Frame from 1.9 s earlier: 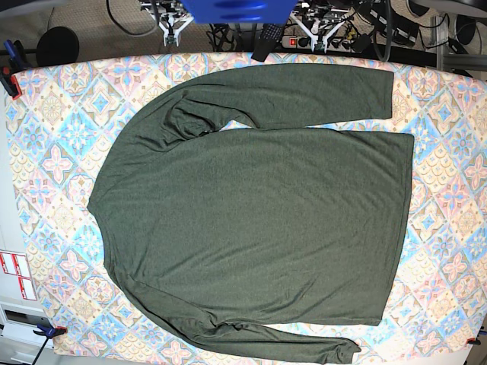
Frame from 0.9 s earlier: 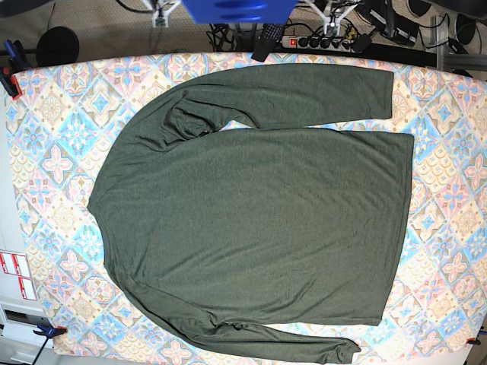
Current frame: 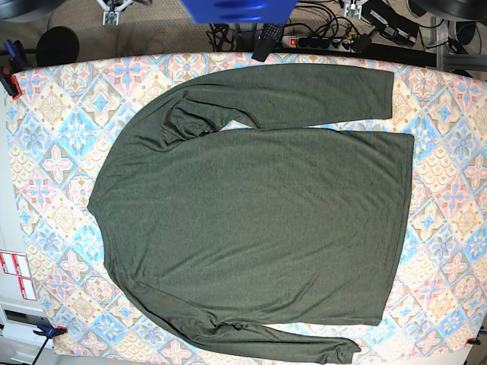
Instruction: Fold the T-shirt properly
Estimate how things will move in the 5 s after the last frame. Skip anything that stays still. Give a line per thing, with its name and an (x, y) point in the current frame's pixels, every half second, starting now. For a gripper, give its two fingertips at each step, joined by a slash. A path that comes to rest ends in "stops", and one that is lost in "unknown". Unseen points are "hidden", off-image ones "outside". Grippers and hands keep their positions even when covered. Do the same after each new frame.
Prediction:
robot's left gripper: (344, 1)/(344, 1) (344, 7)/(343, 7) (360, 28)/(359, 28) (401, 57)/(396, 57) (408, 86)/(395, 88) (407, 97)/(396, 102) (393, 84)/(377, 89) (371, 82)/(353, 85) (362, 85)/(360, 85) stops
robot's right gripper: outside (122, 5)/(121, 5) (116, 22)/(115, 22) (113, 36)/(112, 36) (113, 42)/(112, 42) (113, 45)/(112, 45) (113, 50)/(112, 50) (113, 50)/(112, 50) (113, 55)/(112, 55) (115, 90)/(109, 90) (137, 129)/(122, 129)

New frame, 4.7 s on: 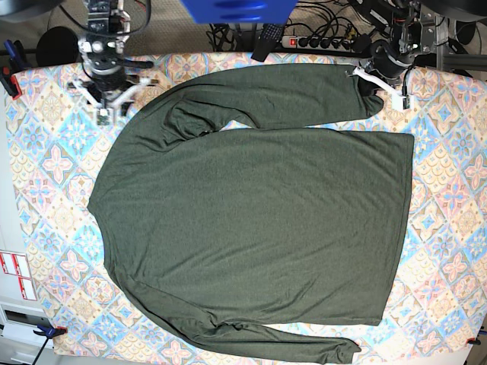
robot's left gripper: (360, 85)/(358, 86) (370, 82)/(368, 82) (373, 82)/(371, 83) (372, 82)/(371, 83) (372, 82)/(371, 83) (372, 82)/(371, 83) (375, 88)/(374, 89) (383, 118)/(382, 119) stops
robot's right gripper: (123, 103)/(113, 103) (138, 132)/(123, 132) (132, 134)/(118, 132) (123, 130)/(109, 128) (133, 133)/(119, 132) (136, 133)/(127, 132) (130, 133)/(129, 133) (127, 145)/(126, 145) (126, 143)/(107, 138) (136, 151)/(121, 142) (139, 147)/(123, 139)

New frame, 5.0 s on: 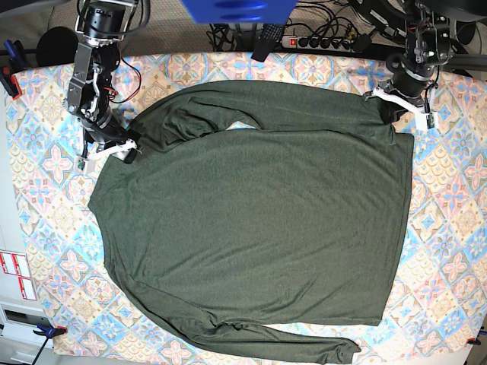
dark green long-sleeved T-shirt: (253, 217) (253, 217) (253, 217) (253, 217) (253, 217) (253, 219) (254, 226) (257, 238) (259, 243) stops
robot's left gripper: (381, 116)/(380, 116) (381, 116)/(380, 116) (381, 116)/(380, 116) (381, 116)/(380, 116) (381, 116)/(380, 116) (382, 120)/(380, 120) (384, 136)/(382, 136) (414, 161)/(413, 161) (415, 163)/(413, 164) (411, 152)/(406, 155) (417, 140)/(397, 152)
robot's right gripper: (139, 147)/(123, 139) (137, 149)/(122, 140) (131, 148)/(116, 139) (147, 148)/(130, 141) (151, 147)/(142, 143) (135, 143)/(134, 142) (139, 154)/(137, 153) (136, 177)/(135, 176) (138, 184)/(136, 184) stops

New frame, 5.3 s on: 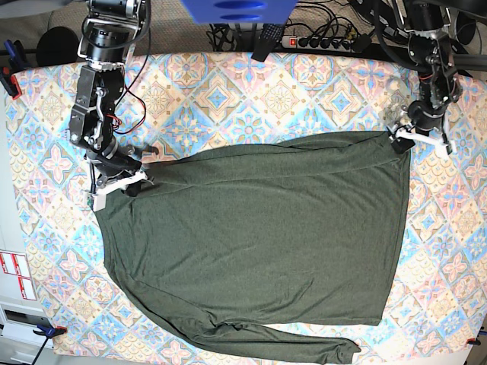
dark green long-sleeved T-shirt: (258, 243) (258, 242) (258, 240) (257, 233) (257, 244) (257, 260) (255, 252) (253, 236) (252, 237) (255, 252) (255, 262)
robot's left gripper: (412, 136)/(393, 147) (386, 146)/(379, 150) (387, 130)/(385, 131) (400, 126)/(397, 127) (407, 182)/(405, 183) (404, 204)/(402, 206) (401, 185)/(399, 186) (400, 158)/(398, 158) (406, 174)/(403, 174) (397, 196)/(395, 197) (393, 220)/(392, 221)
robot's right gripper: (141, 185)/(140, 184) (141, 185)/(140, 184) (140, 179)/(139, 178) (137, 158)/(136, 158) (137, 206)/(136, 206) (143, 213)/(142, 212) (127, 181)/(126, 181) (119, 151)/(117, 150) (120, 165)/(119, 165) (127, 200)/(126, 199) (134, 213)/(133, 213)

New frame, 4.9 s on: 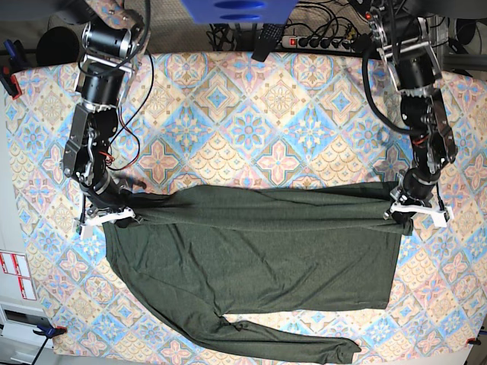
dark green long-sleeved T-shirt: (255, 262) (255, 263) (255, 263) (255, 263) (254, 263) (254, 263) (254, 263) (254, 263) (254, 263) (252, 258) (246, 240)
robot's left gripper: (395, 215)/(393, 216) (380, 228)/(378, 229) (387, 226)/(385, 227) (393, 209)/(381, 216) (398, 183)/(381, 192) (386, 193)/(371, 204) (372, 197)/(367, 201) (370, 197)/(368, 198) (370, 195)/(369, 196) (376, 188)/(375, 188) (385, 172)/(384, 172)
robot's right gripper: (132, 215)/(131, 214) (137, 224)/(136, 223) (135, 229)/(132, 226) (138, 216)/(131, 211) (130, 206)/(122, 200) (134, 196)/(126, 191) (124, 184)/(117, 178) (127, 198)/(114, 186) (139, 213)/(128, 201) (123, 194)/(121, 192) (111, 170)/(110, 168)

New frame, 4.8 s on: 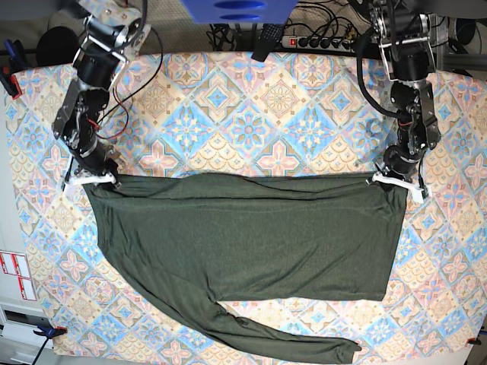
dark green long-sleeved T-shirt: (249, 250) (242, 224) (241, 208) (239, 199) (240, 186) (239, 173) stops
robot's left gripper: (382, 184)/(381, 185) (385, 152)/(384, 153) (384, 126)/(383, 127) (385, 122)/(384, 123) (388, 108)/(386, 109) (387, 91)/(385, 91) (392, 90)/(385, 92) (416, 105)/(400, 108) (417, 136)/(400, 141) (418, 177)/(404, 184) (411, 203)/(398, 213)
robot's right gripper: (116, 184)/(115, 182) (107, 153)/(105, 152) (104, 130)/(102, 128) (102, 122)/(100, 121) (102, 109)/(99, 107) (102, 97)/(100, 96) (103, 99)/(96, 95) (97, 106)/(88, 99) (84, 106)/(75, 99) (96, 141)/(85, 135) (110, 180)/(98, 176)

